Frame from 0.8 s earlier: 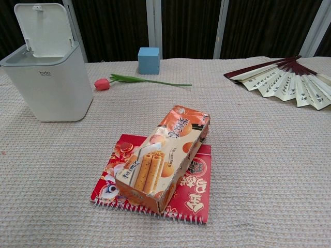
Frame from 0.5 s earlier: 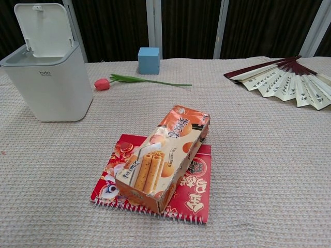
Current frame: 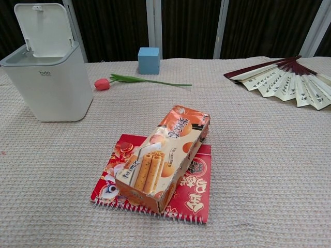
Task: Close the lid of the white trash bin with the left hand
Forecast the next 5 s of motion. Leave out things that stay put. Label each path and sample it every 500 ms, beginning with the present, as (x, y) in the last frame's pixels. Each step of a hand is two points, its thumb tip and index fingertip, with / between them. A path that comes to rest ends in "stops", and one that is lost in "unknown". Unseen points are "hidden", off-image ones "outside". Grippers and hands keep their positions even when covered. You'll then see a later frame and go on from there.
white trash bin lid: (44, 30) (44, 30) (44, 30) (44, 30) (43, 30) (41, 33) (37, 44) (40, 52) stops
left black robot hand: outside outside outside outside outside (15, 21)/(28, 13) (6, 38)/(32, 35) (5, 52)/(36, 53) (5, 60)/(36, 60) (4, 50)/(26, 47) (3, 39)/(16, 33)

